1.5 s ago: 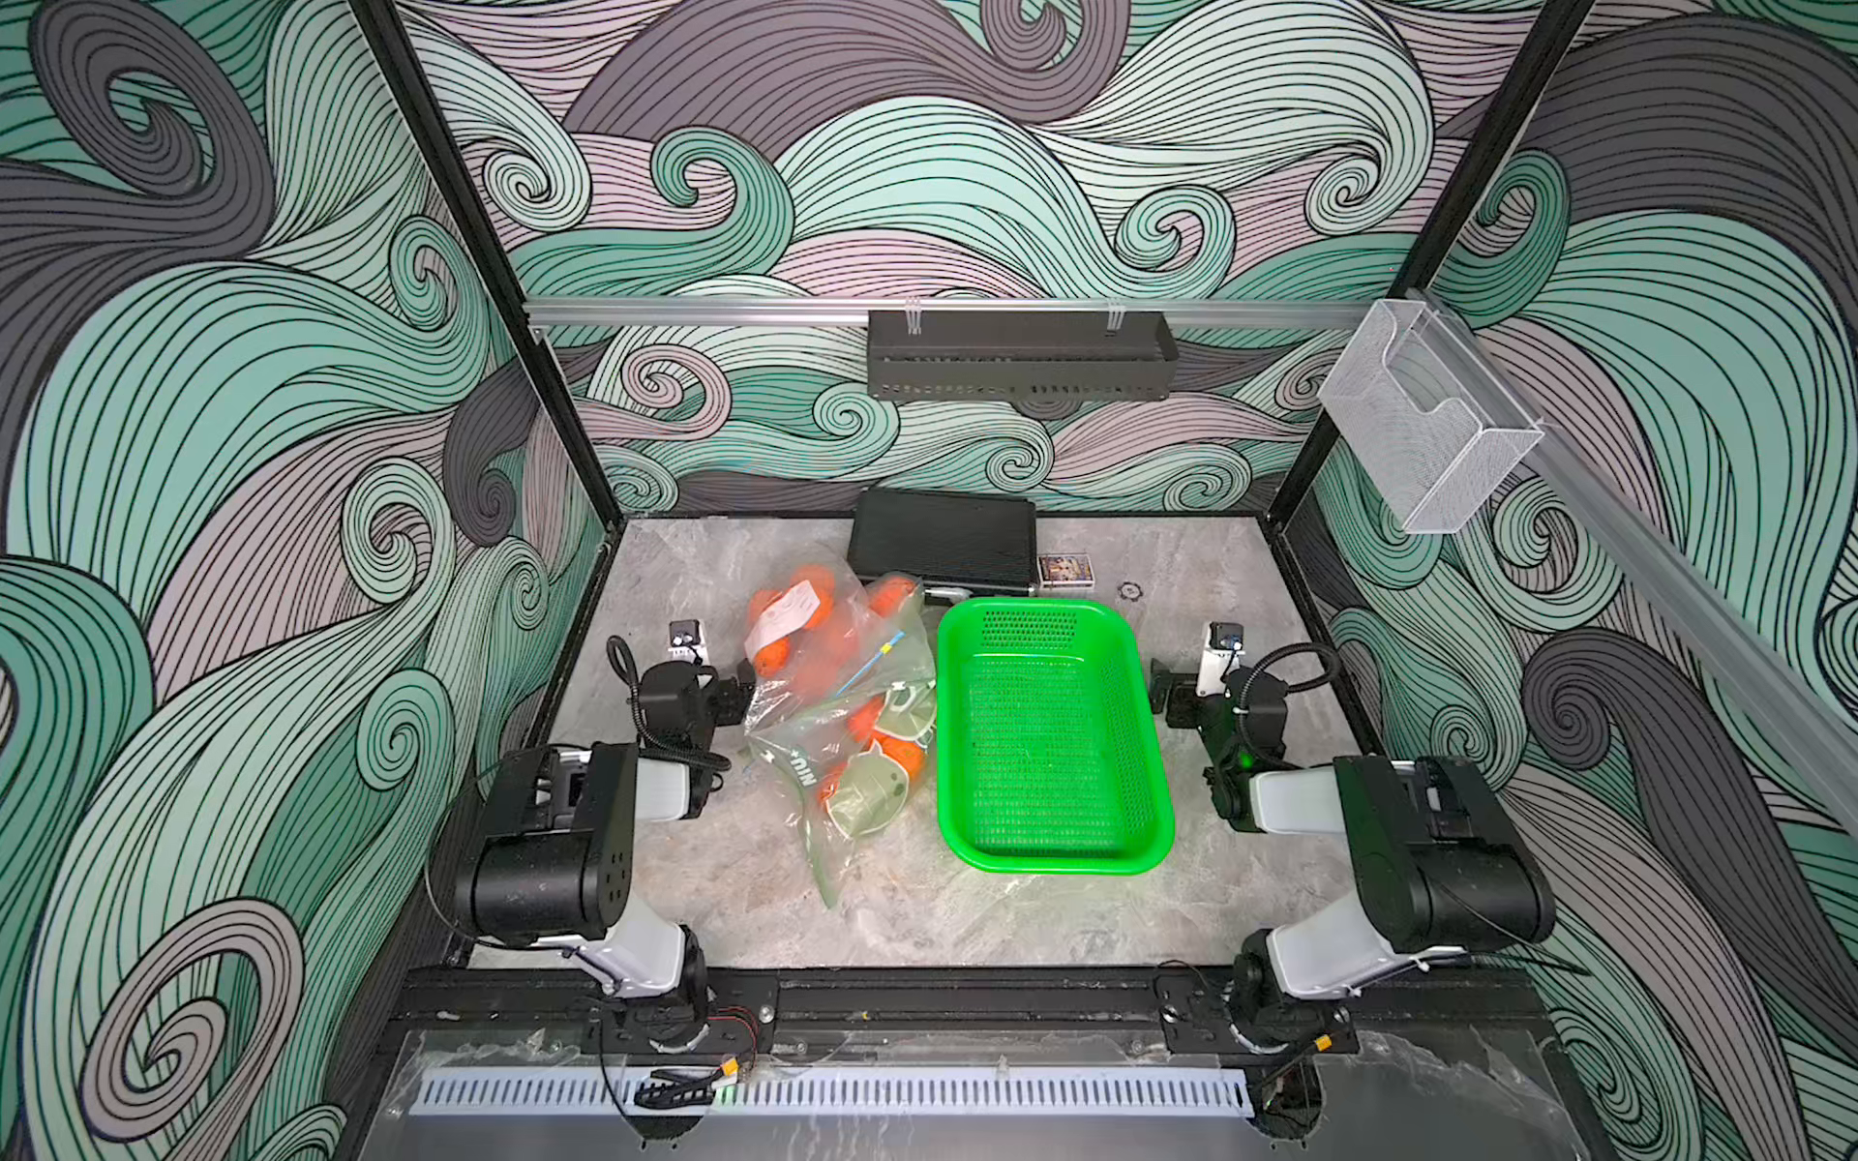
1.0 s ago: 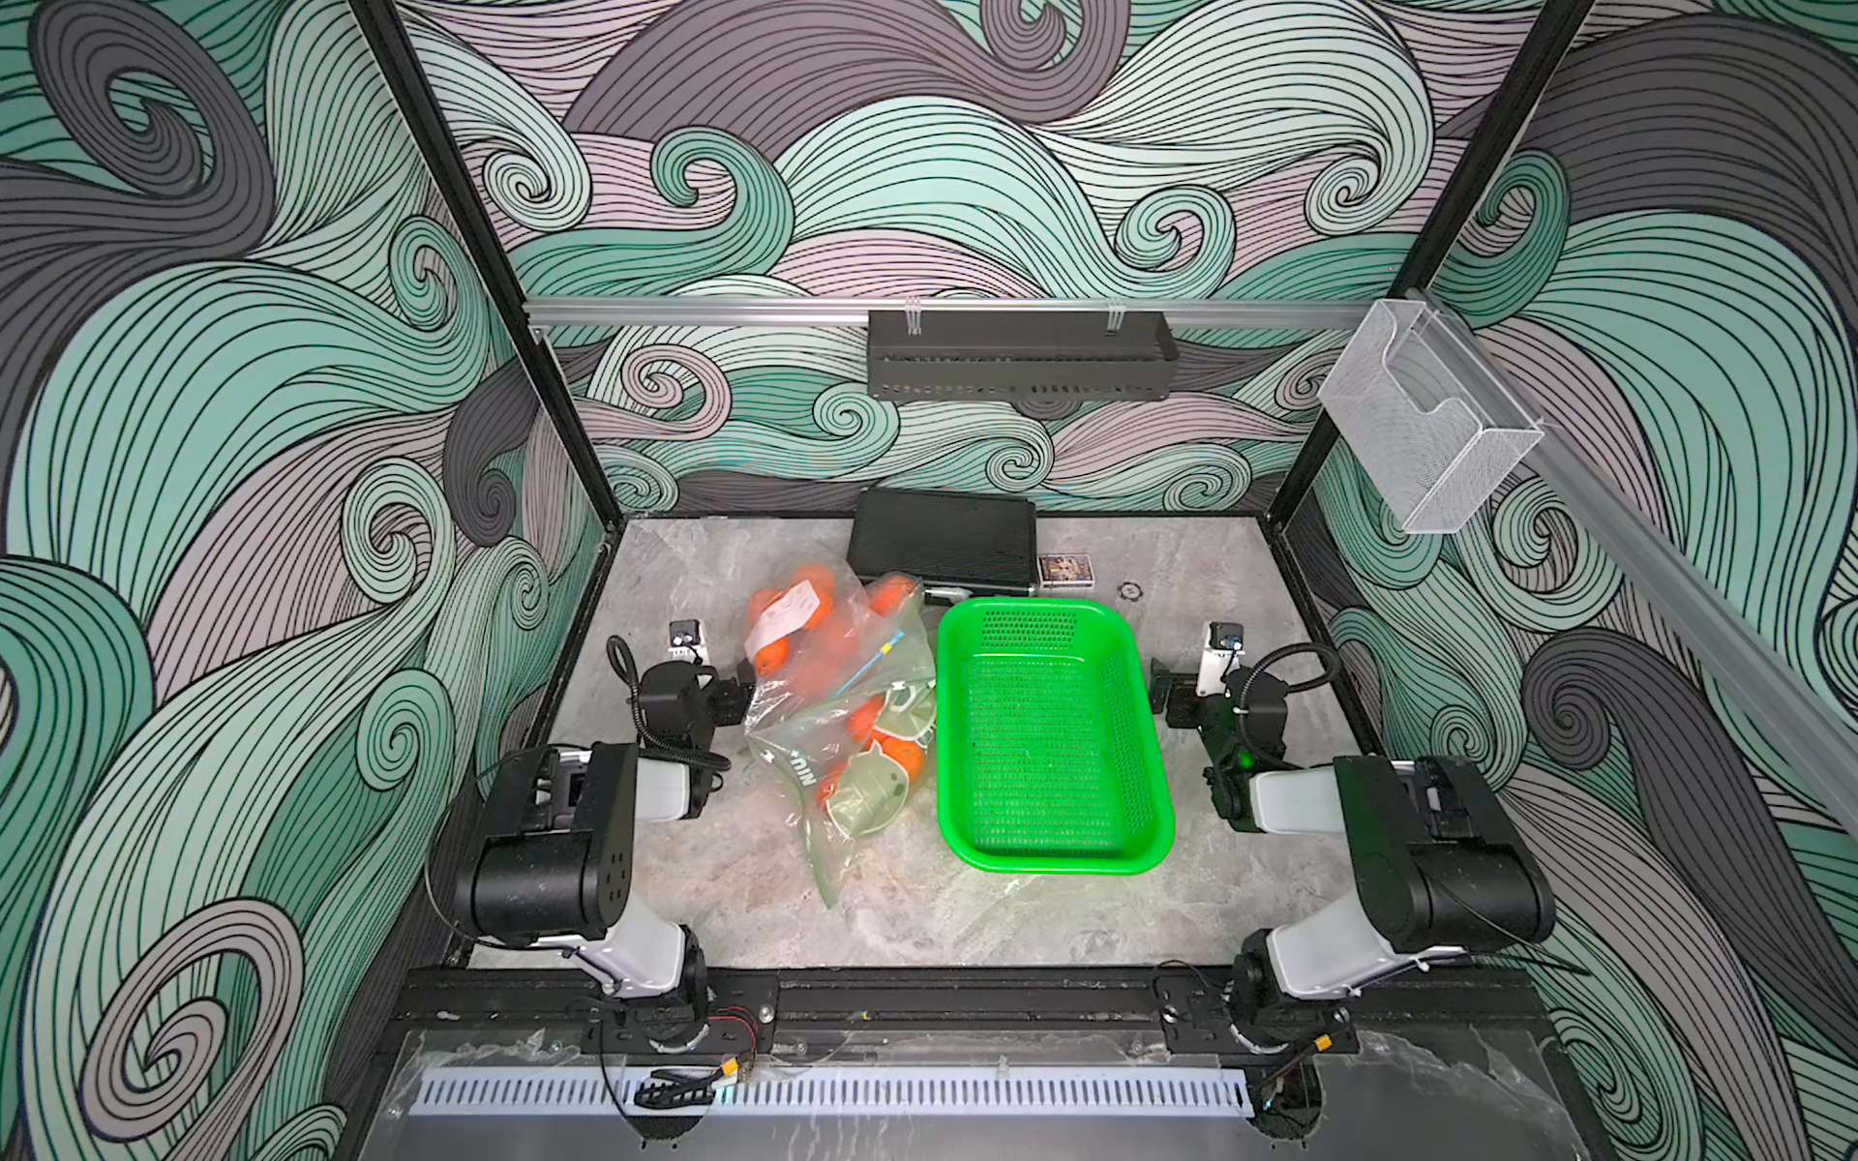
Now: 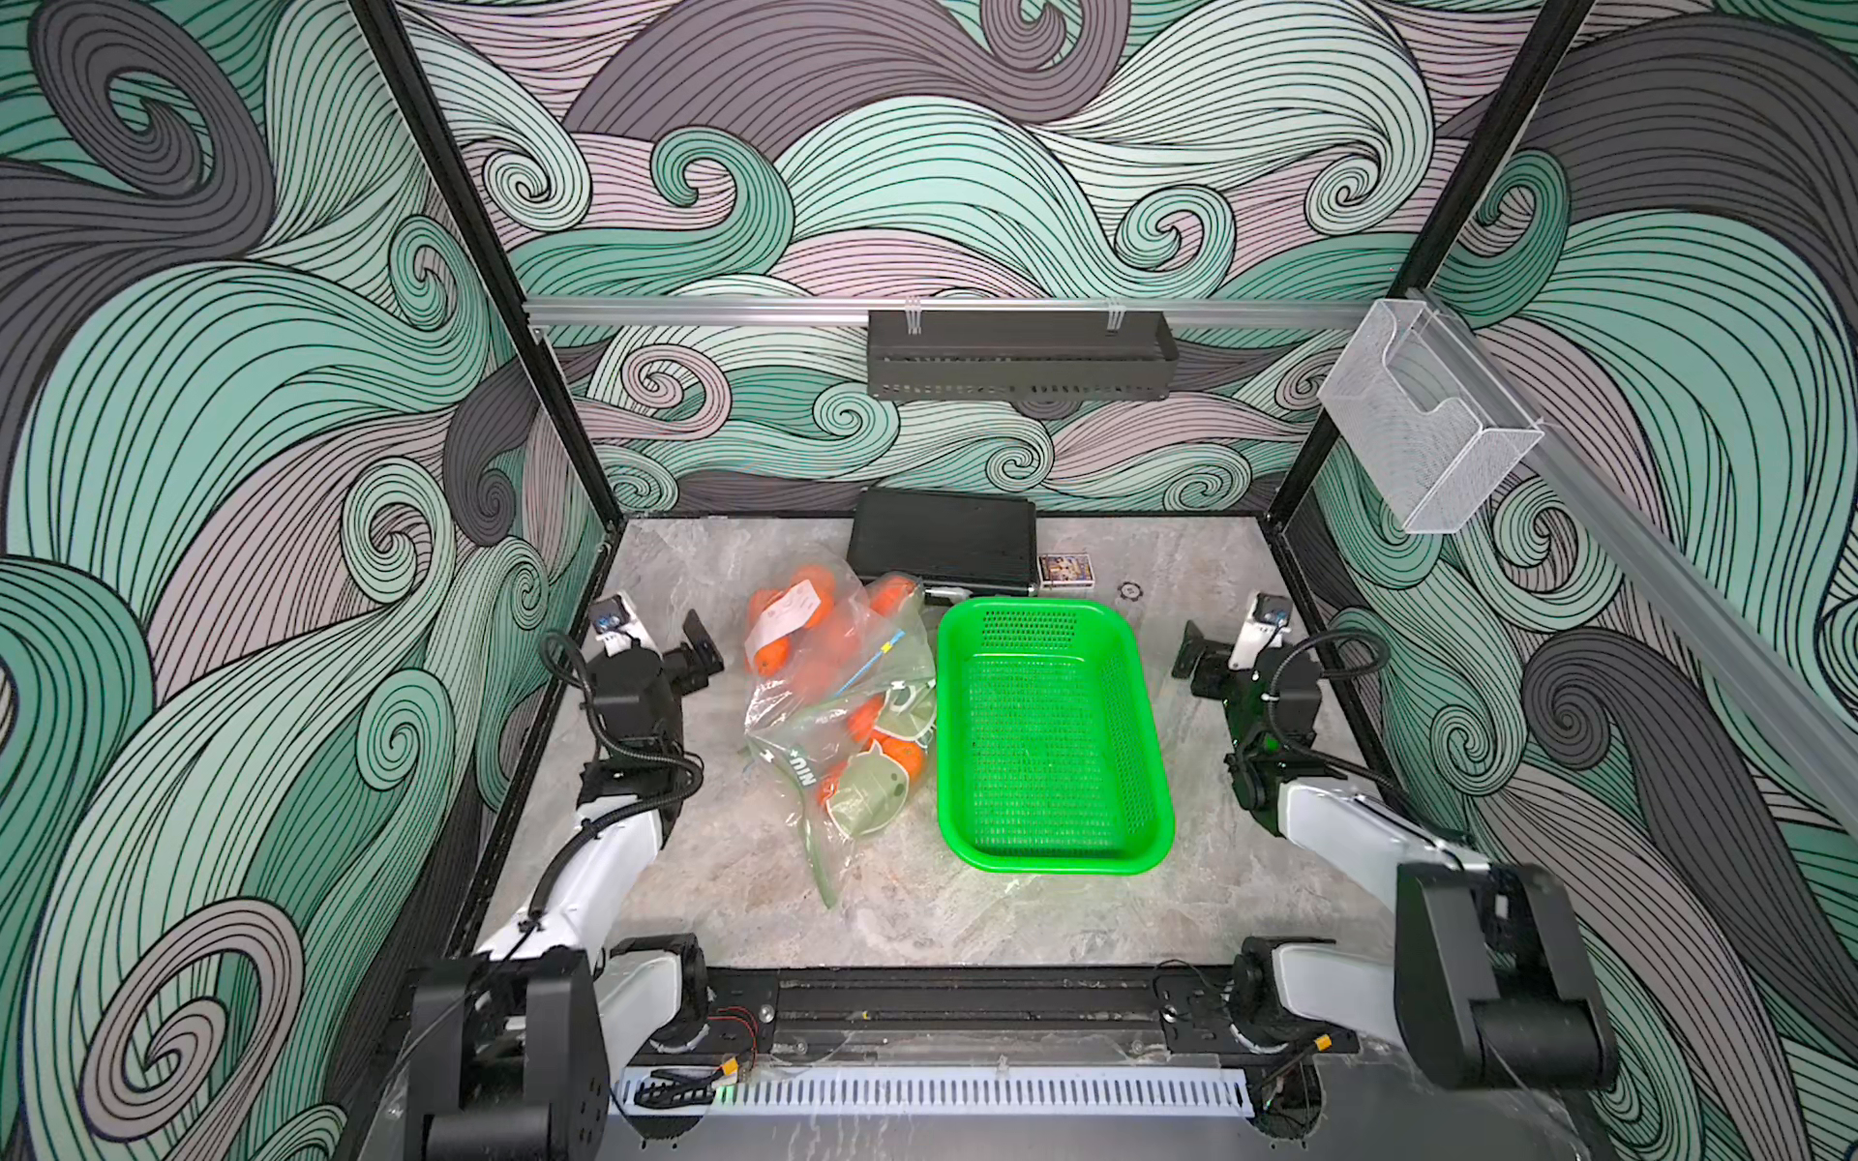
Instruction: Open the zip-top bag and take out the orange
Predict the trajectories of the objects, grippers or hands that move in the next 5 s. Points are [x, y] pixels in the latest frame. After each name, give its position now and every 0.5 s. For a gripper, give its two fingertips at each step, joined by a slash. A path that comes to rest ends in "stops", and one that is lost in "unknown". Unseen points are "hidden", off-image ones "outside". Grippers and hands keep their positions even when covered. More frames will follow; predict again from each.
clear zip-top bag with green print: [848, 772] [848, 772] [848, 772] [848, 772] [848, 778] [822, 685] [836, 693] [848, 700] [848, 700] [844, 735] [840, 771]
orange: [900, 758] [900, 758] [900, 758] [900, 758] [900, 760] [824, 760] [854, 767] [877, 772] [877, 772] [865, 809] [853, 846]
orange: [851, 787] [851, 787] [851, 787] [851, 787] [848, 789] [804, 778] [835, 786] [859, 792] [859, 792] [845, 831] [830, 869]
orange: [848, 752] [848, 752] [848, 752] [848, 752] [848, 752] [781, 752] [815, 757] [842, 760] [842, 760] [830, 796] [818, 832]
orange: [871, 720] [871, 720] [871, 720] [871, 720] [871, 723] [824, 726] [857, 730] [883, 734] [883, 734] [875, 765] [867, 795]
robot's left gripper: [615, 641]/[687, 609] [623, 637]/[684, 600] [576, 753]/[643, 705] [566, 760]/[633, 710] [567, 760]/[634, 711] [637, 713]/[704, 693] [763, 600]/[813, 635] [830, 623]/[867, 656] [841, 634]/[843, 635] [845, 711]/[846, 713] [851, 732]/[851, 735]
robot's right gripper: [1192, 619]/[1267, 632] [1020, 611]/[1062, 574] [832, 757]/[831, 692] [780, 784]/[775, 733] [779, 752]/[779, 750] [866, 577]/[867, 576] [903, 593]/[904, 593] [897, 594]/[898, 595] [895, 597]/[904, 595] [939, 665]/[949, 588] [916, 684]/[909, 632]

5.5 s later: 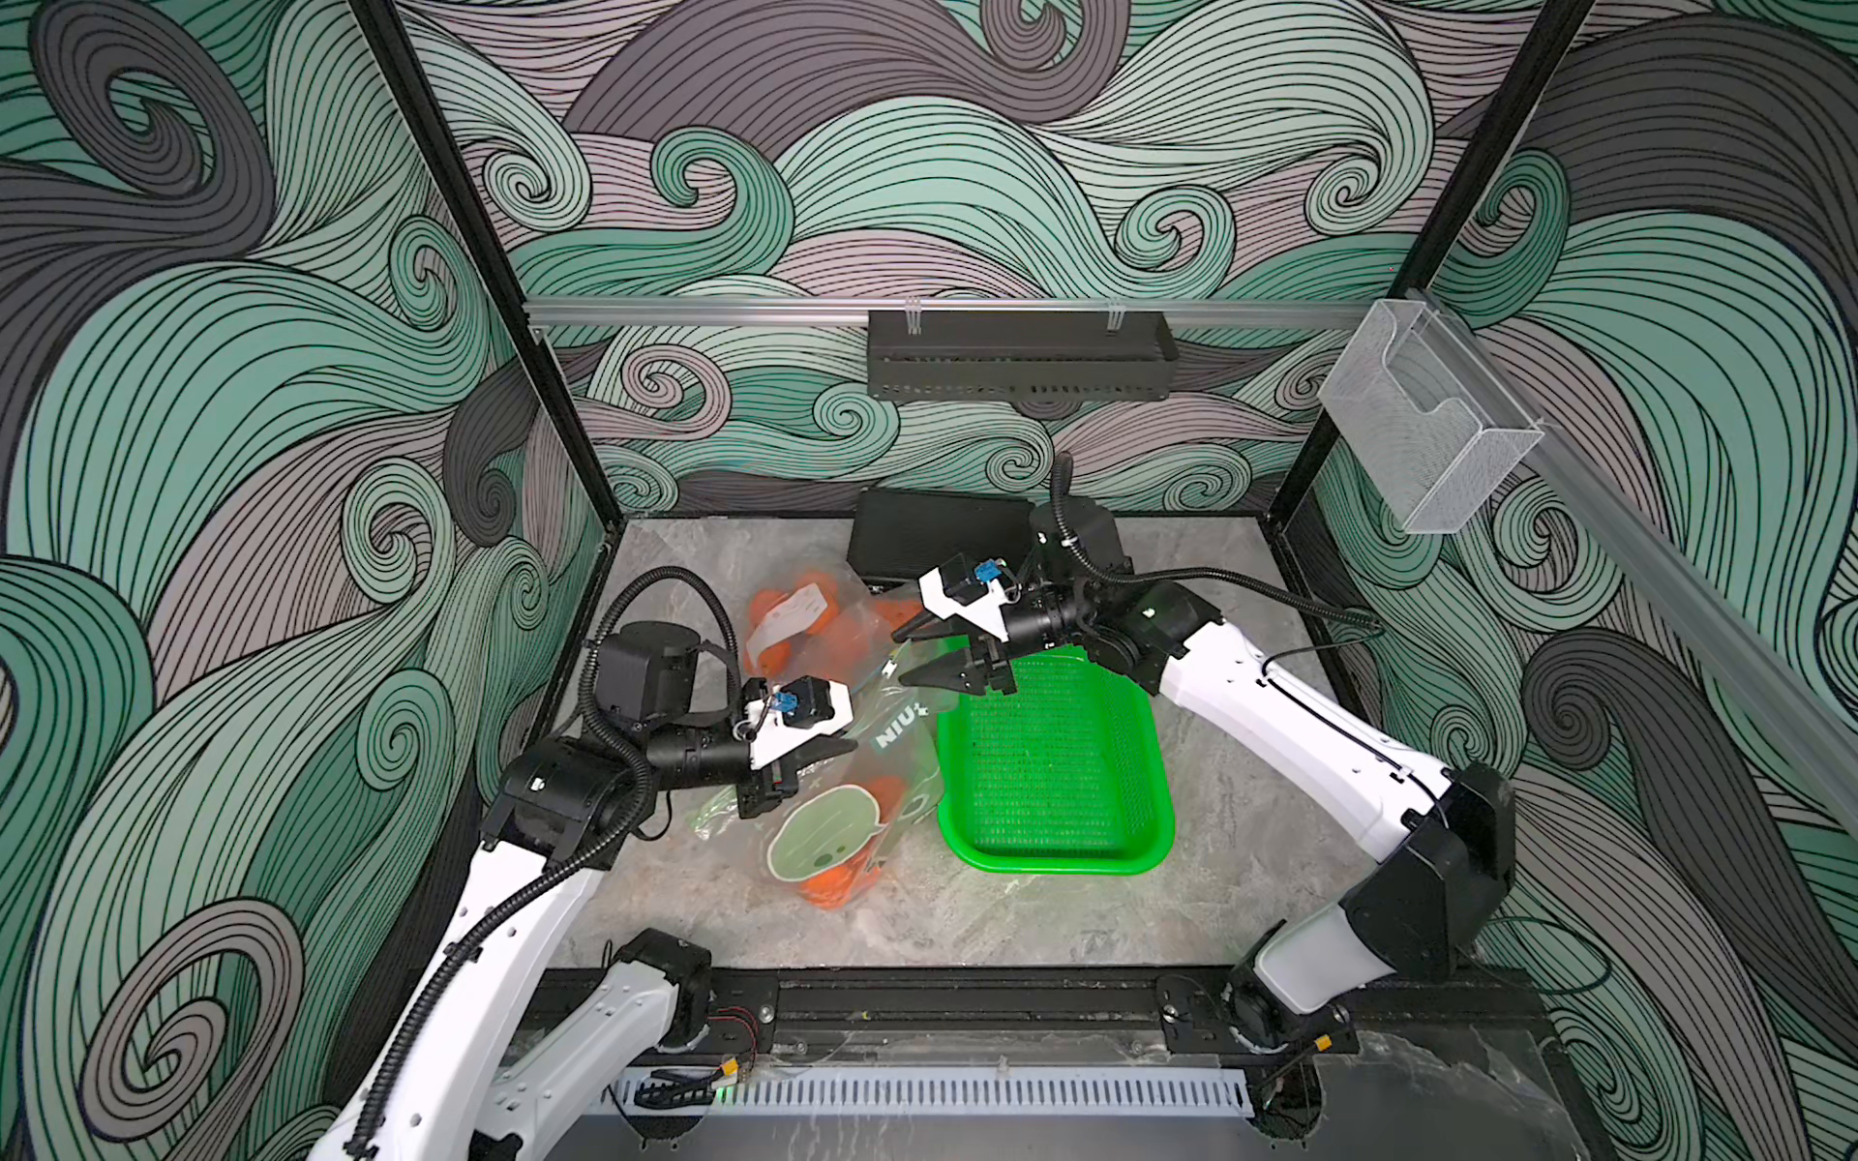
clear zip-top bag with green print: [839, 778] [839, 780] [839, 781] [835, 780] [830, 772] [830, 766] [848, 743] [865, 720] stops
orange: [851, 853] [853, 856] [853, 856] [850, 853] [844, 850] [842, 841] [842, 813] [859, 795] stops
orange: [827, 877] [830, 881] [830, 882] [824, 876] [818, 870] [814, 861] [819, 830] [836, 813] [839, 807] [847, 811] [853, 813]
orange: [816, 839] [816, 844] [815, 844] [812, 841] [804, 832] [802, 824] [810, 798] [830, 781] [836, 775] stops
orange: [865, 801] [868, 804] [868, 804] [868, 801] [871, 798] [873, 794] [871, 763] [886, 746] [891, 740] stops
robot's left gripper: [854, 741]/[854, 744] [846, 717]/[854, 754] [877, 646]/[894, 698] [887, 657]/[898, 694] [890, 652]/[898, 676] [892, 661]/[894, 666] [846, 686]/[850, 690] [811, 709]/[814, 714] [784, 736]/[787, 741] [777, 746]/[788, 758] [808, 651]/[843, 684]
robot's right gripper: [901, 679]/[895, 641] [906, 668]/[905, 665] [912, 670]/[911, 668] [912, 670]/[912, 667] [912, 669]/[912, 667] [914, 663]/[914, 661] [928, 629]/[928, 627] [943, 607]/[943, 605] [948, 593]/[948, 592] [948, 591]/[948, 589] [942, 617]/[942, 615]

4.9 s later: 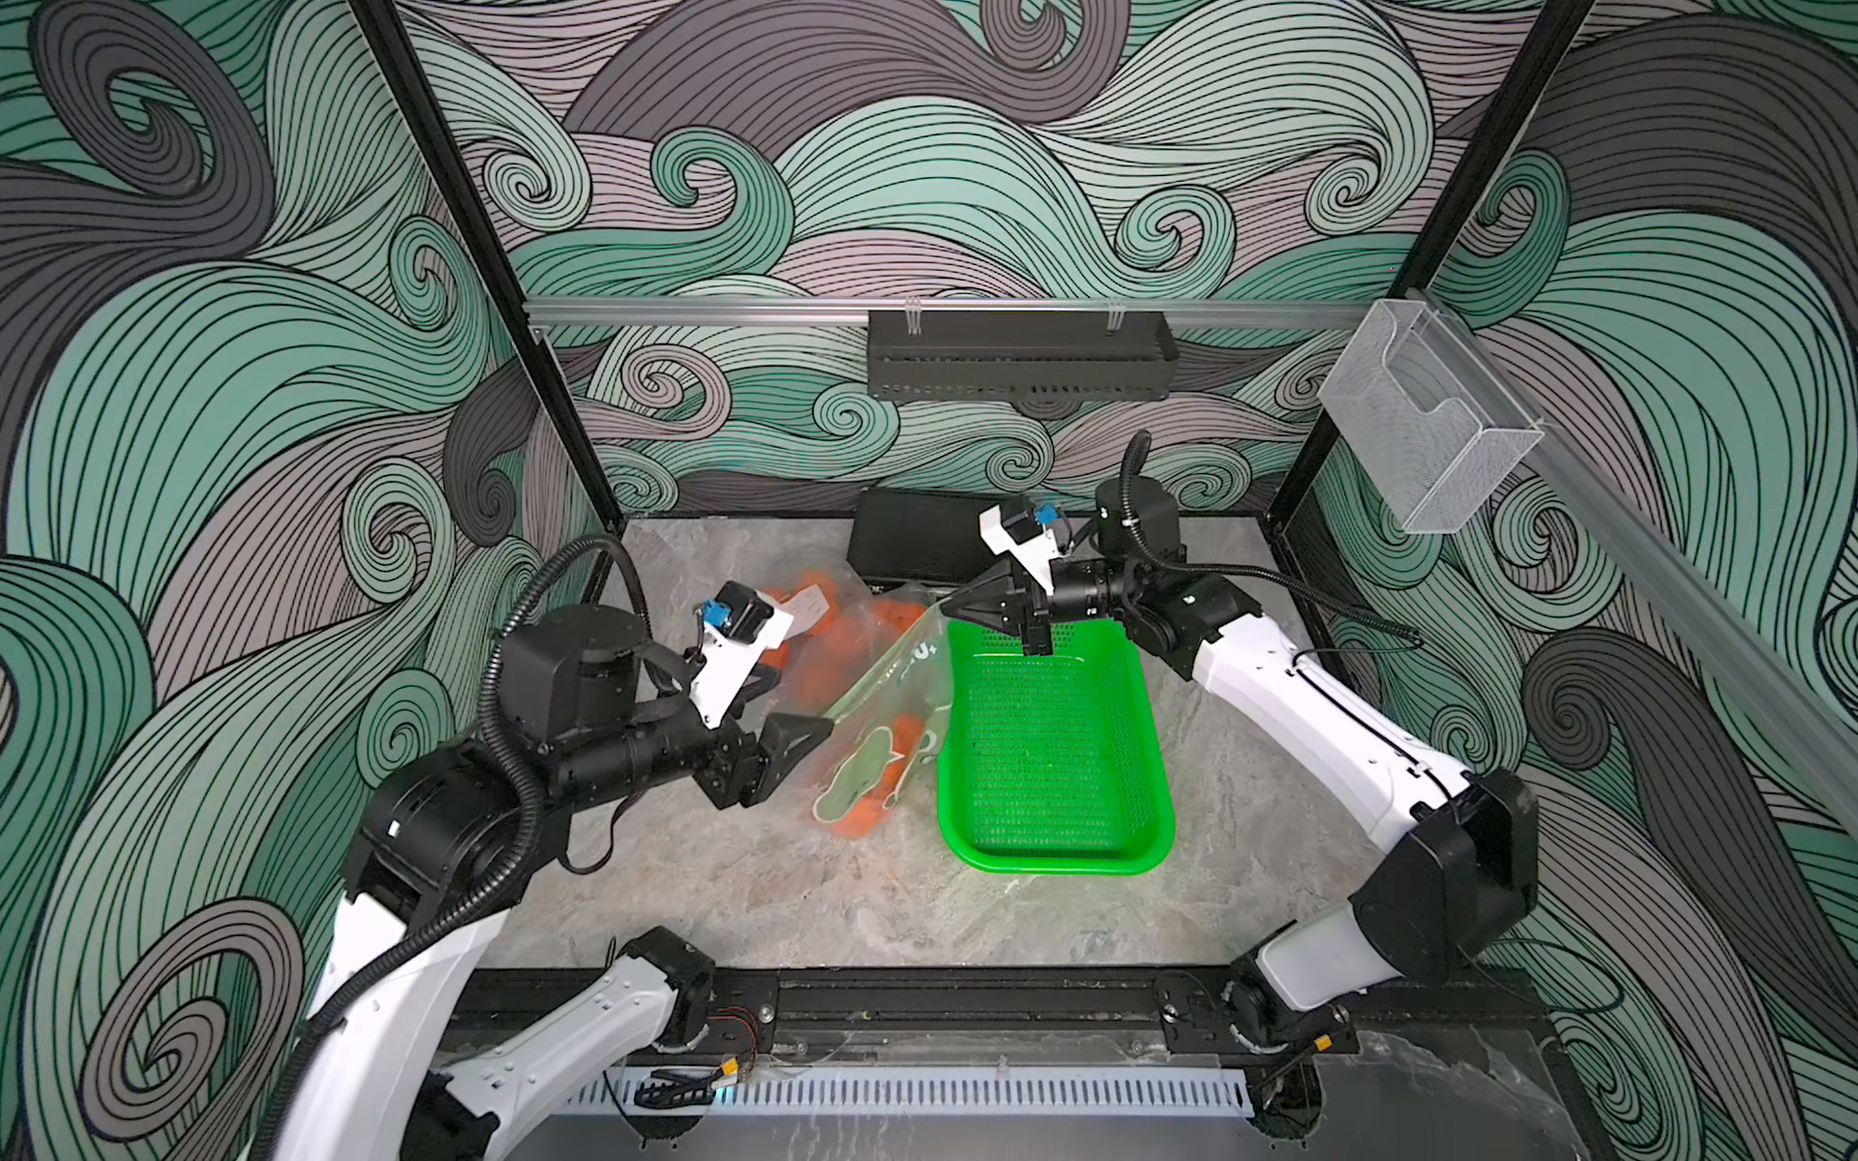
clear zip-top bag with green print: [874, 720] [869, 727] [863, 729] [816, 733] [803, 741] [802, 750] [814, 763] [844, 784] [861, 815] [869, 851] [875, 877]
green plastic basket: [1048, 734] [1048, 734] [1048, 734] [1048, 734] [1046, 716] [1044, 693] stops
orange: [874, 792] [871, 795] [871, 795] [790, 802] [767, 814] [765, 826] [777, 834] [811, 835] [829, 842] [837, 853] [842, 860]
orange: [854, 813] [851, 815] [851, 816] [760, 820] [735, 832] [731, 845] [741, 858] [772, 869] [789, 883] [797, 899] [801, 908]
orange: [848, 781] [845, 783] [845, 784] [764, 784] [744, 794] [745, 808] [753, 819] [771, 827] [780, 837] [782, 849] [784, 857]
orange: [900, 740] [898, 740] [897, 740] [814, 759] [795, 771] [797, 781] [802, 787] [810, 789] [815, 793] stops
robot's left gripper: [788, 671]/[834, 715] [849, 663]/[872, 681] [854, 694]/[856, 696] [760, 647]/[762, 647] [757, 696]/[759, 696] [773, 697]/[775, 698] [822, 711]/[823, 711] [914, 742]/[915, 742] [926, 747]/[927, 747] [836, 732]/[890, 733] [740, 833]/[798, 815]
robot's right gripper: [943, 609]/[943, 607] [940, 621]/[940, 619] [939, 627]/[938, 619] [1012, 614]/[1056, 597] [1123, 688]/[1179, 688] [1125, 674]/[1139, 675] [1103, 638]/[1149, 643] [1042, 672]/[1055, 666] [929, 762]/[936, 757] [924, 839]/[932, 829] [941, 894]/[950, 866]

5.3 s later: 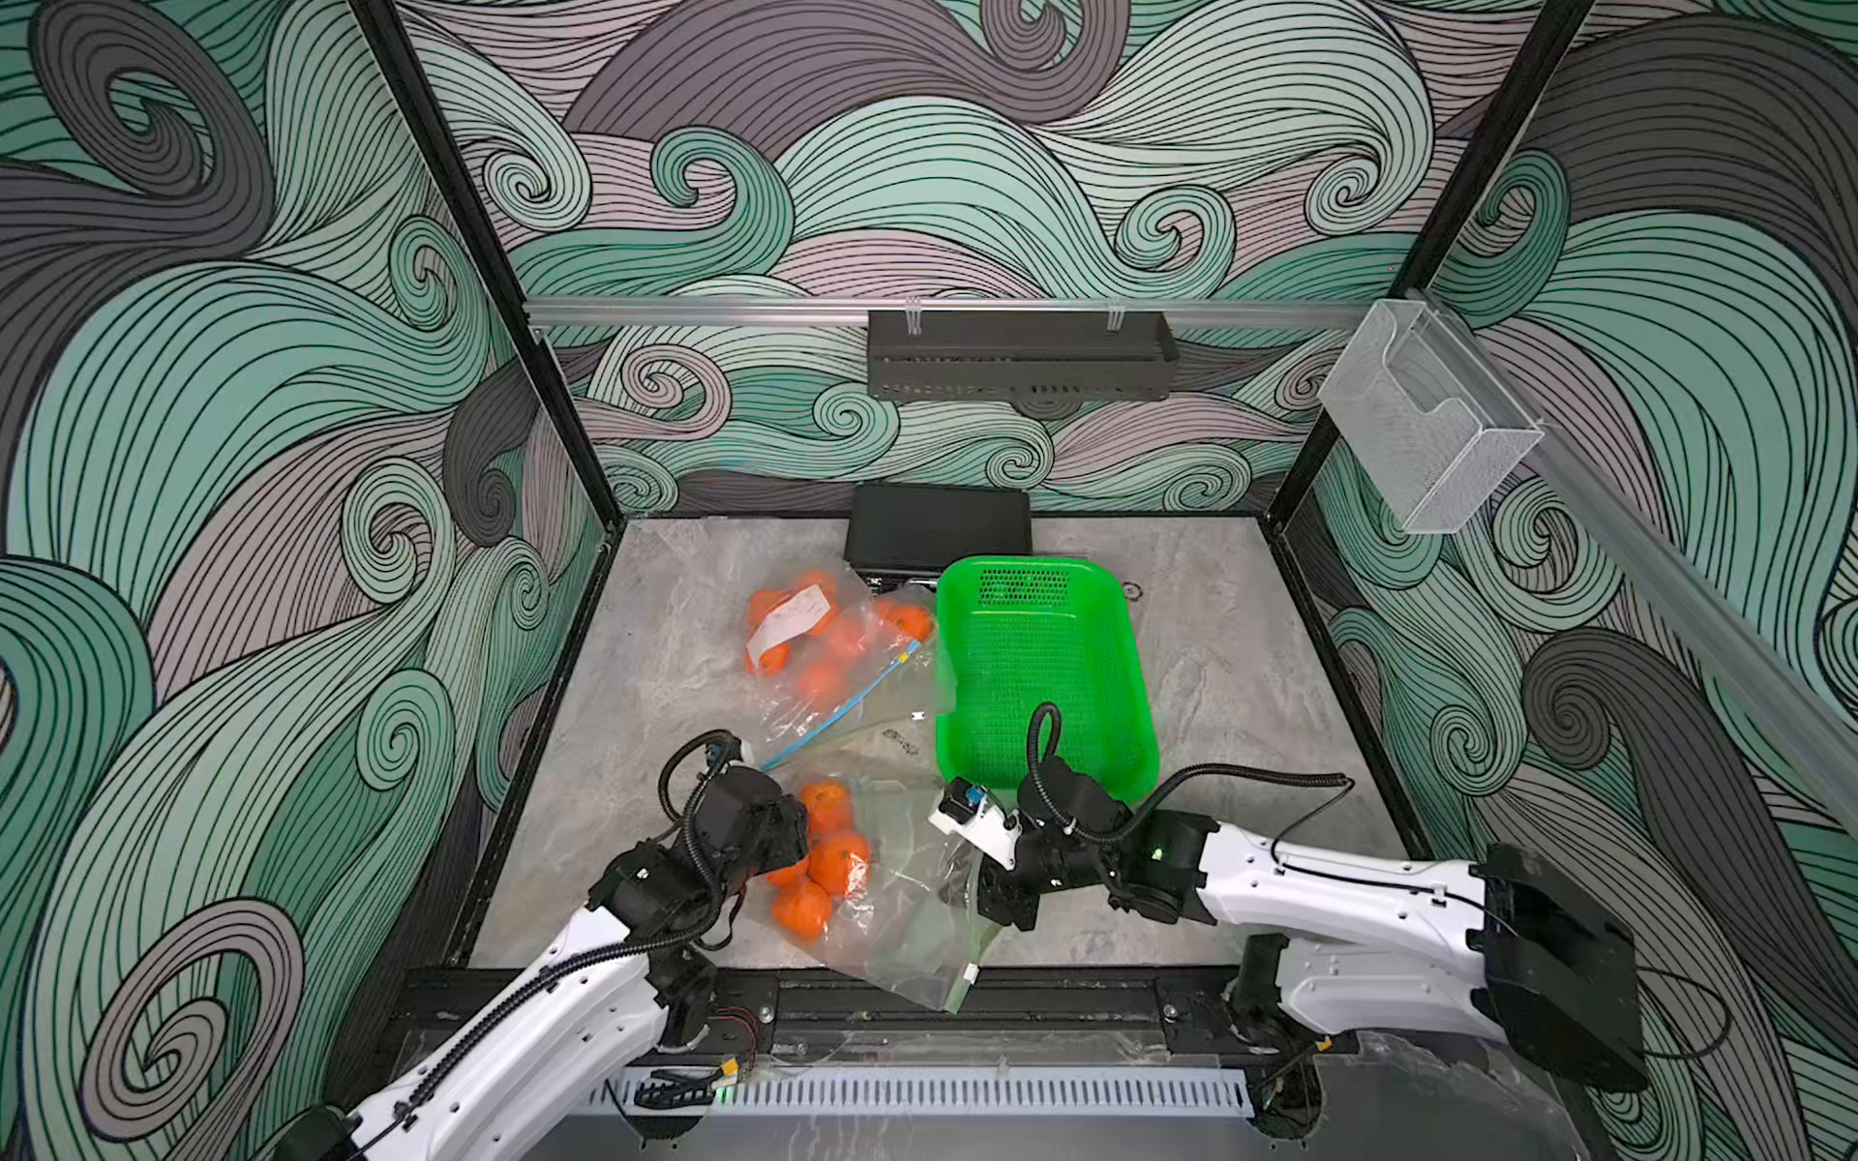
clear zip-top bag with green print: [877, 882] [873, 877] [865, 871] [856, 870] [851, 875] [847, 875] [845, 860] stops
orange: [842, 862] [845, 853] [854, 839] [858, 839] [854, 843] [851, 844] [855, 832] [873, 840] [926, 847] [975, 815] [994, 694]
orange: [801, 908] [807, 897] [831, 886] [848, 897] stops
robot's left gripper: [759, 825]/[802, 812] [788, 802]/[790, 801] [790, 758]/[791, 757] [793, 771]/[796, 771] [770, 821]/[772, 821] [756, 832]/[758, 831] stops
robot's right gripper: [939, 899]/[948, 869] [925, 902]/[934, 872] [892, 888]/[906, 847] [883, 910]/[904, 848] [875, 907]/[895, 841] [864, 884]/[887, 821] [840, 853]/[861, 802] [871, 868]/[886, 825] [915, 865]/[928, 822] [969, 828]/[987, 785] [996, 636]/[1028, 615]

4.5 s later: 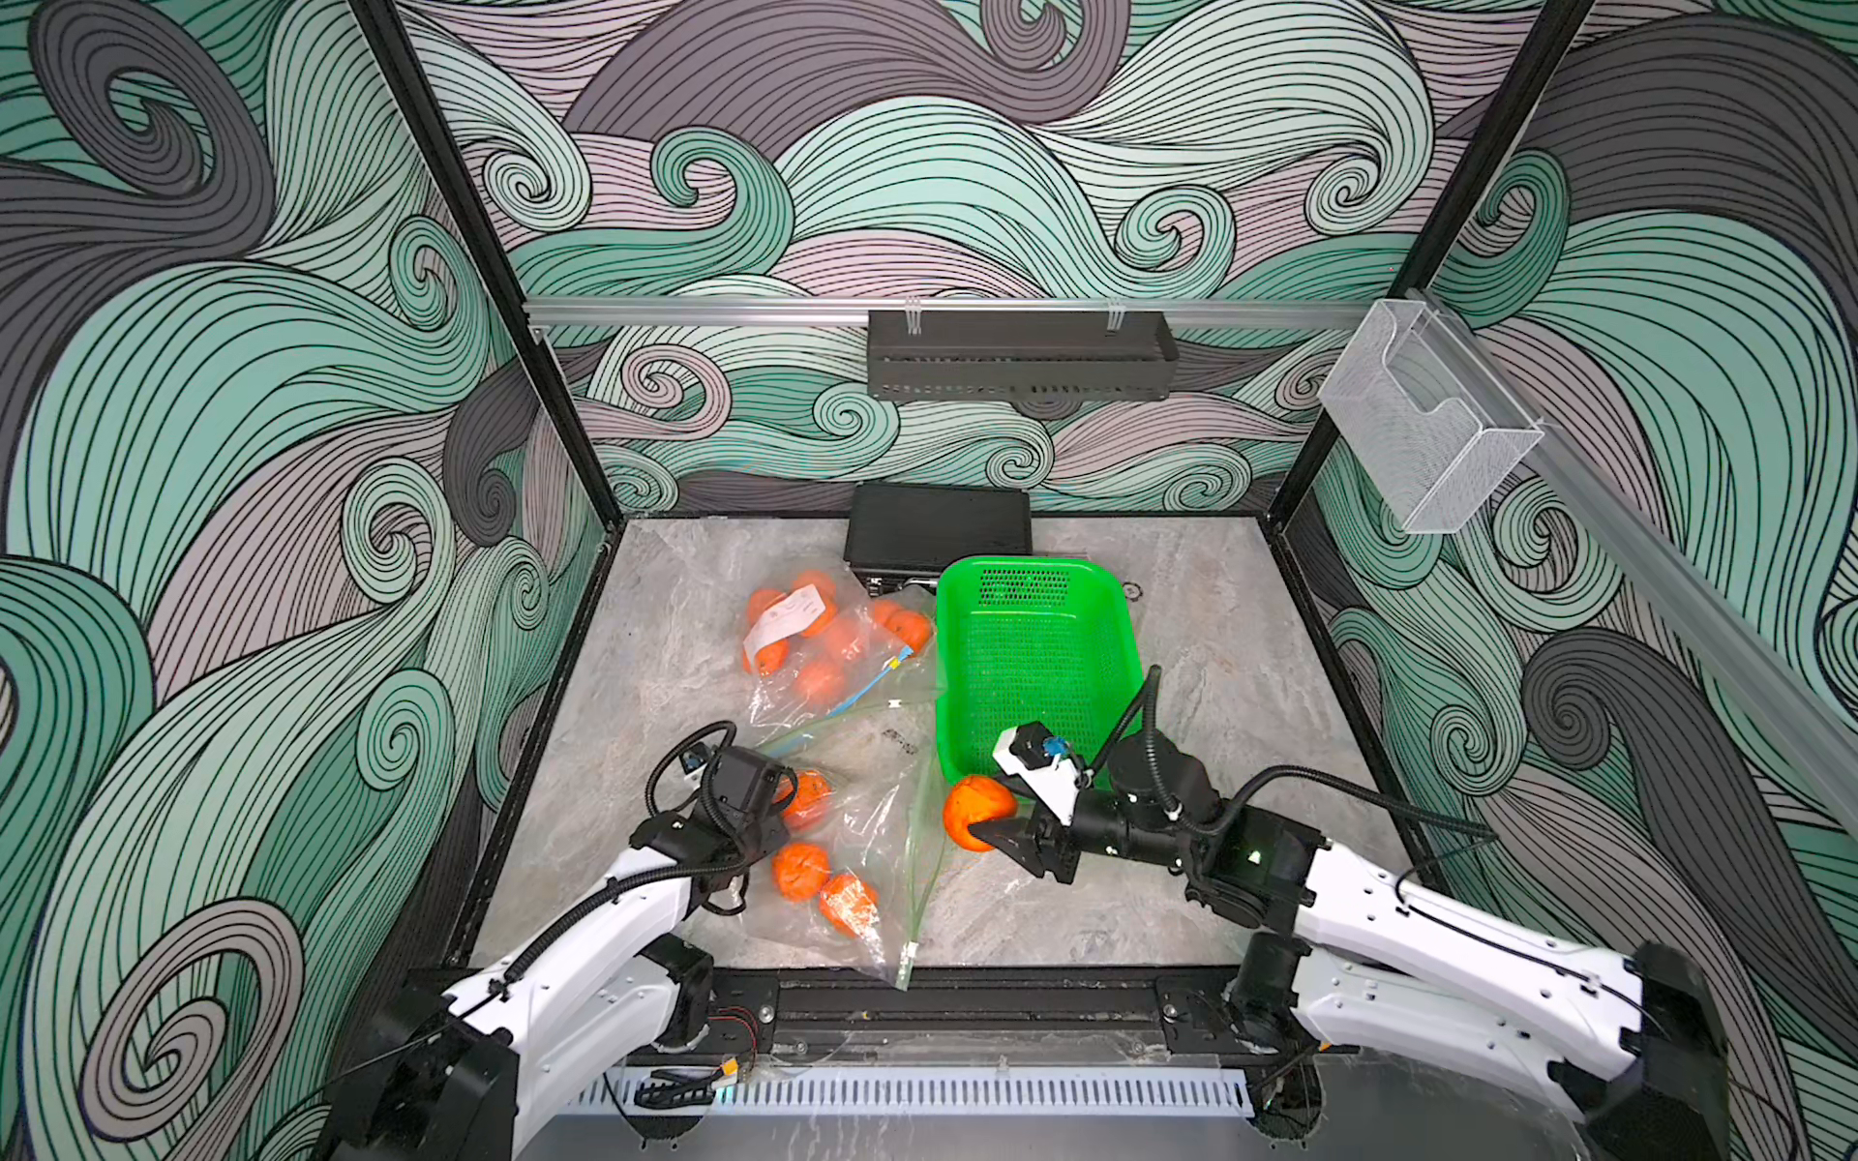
orange: [978, 813] [995, 686] [1000, 610] [990, 612] stops
robot's right gripper: [973, 820]/[992, 778] [998, 628]/[1029, 608] [980, 618]/[1010, 609] [966, 606]/[995, 597] [961, 606]/[996, 596] [978, 580]/[1023, 565] [976, 776]/[999, 742] [947, 888]/[956, 857] [913, 863]/[919, 840] [918, 854]/[925, 823] [923, 850]/[927, 829]

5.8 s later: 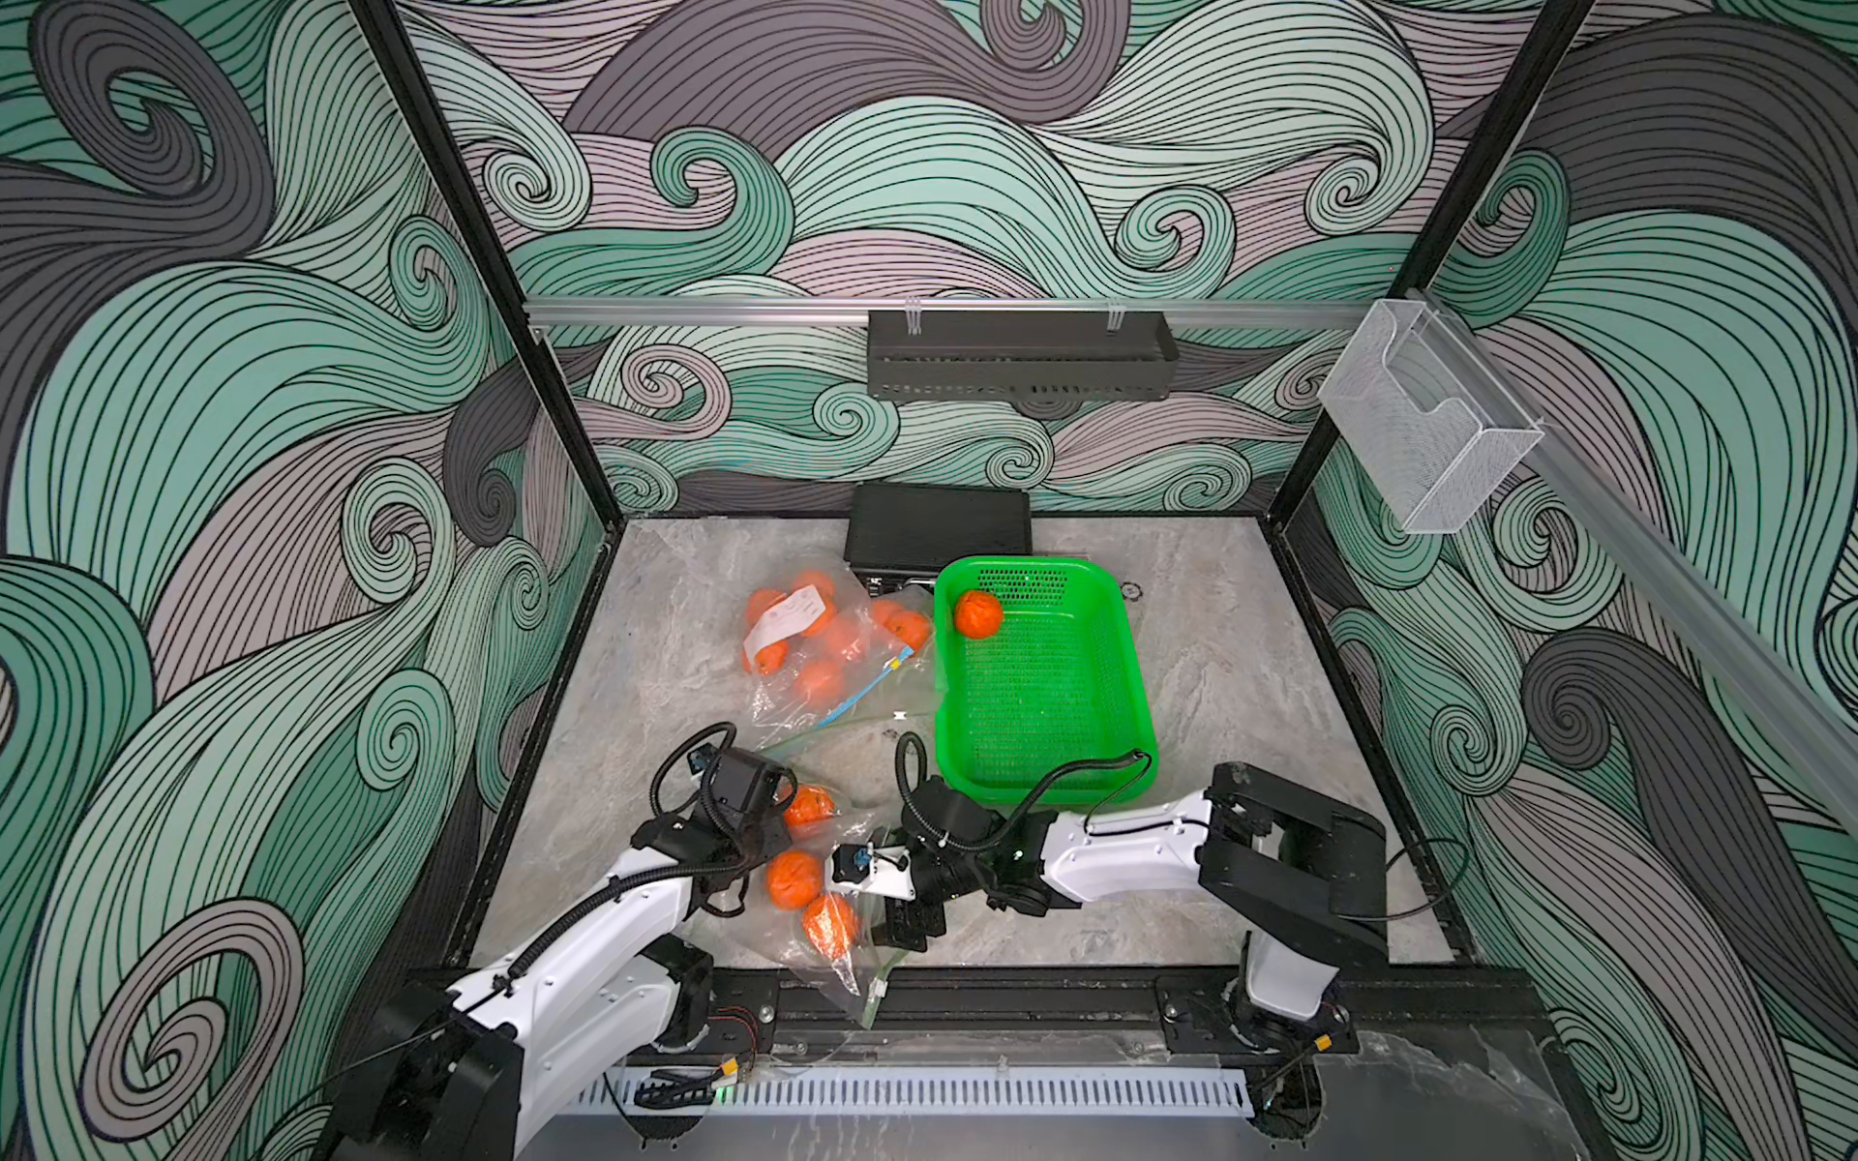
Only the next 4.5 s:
clear zip-top bag with green print: [830, 891] [813, 906] [833, 877] [862, 833] stops
orange: [830, 923] [810, 935] [842, 882] [879, 805] [870, 821] [895, 807] [957, 760] [1023, 661] [1041, 611] [1036, 610]
orange: [793, 879] [784, 885] [804, 848] [821, 828] stops
robot's right gripper: [855, 945]/[852, 875] [823, 966]/[819, 899] [857, 900]/[859, 861] [884, 828]/[894, 794] [864, 848]/[875, 803] [881, 824]/[892, 787] [948, 798]/[965, 766] [1029, 630]/[1058, 622] [1032, 591]/[1059, 594] [1024, 602]/[1053, 606]

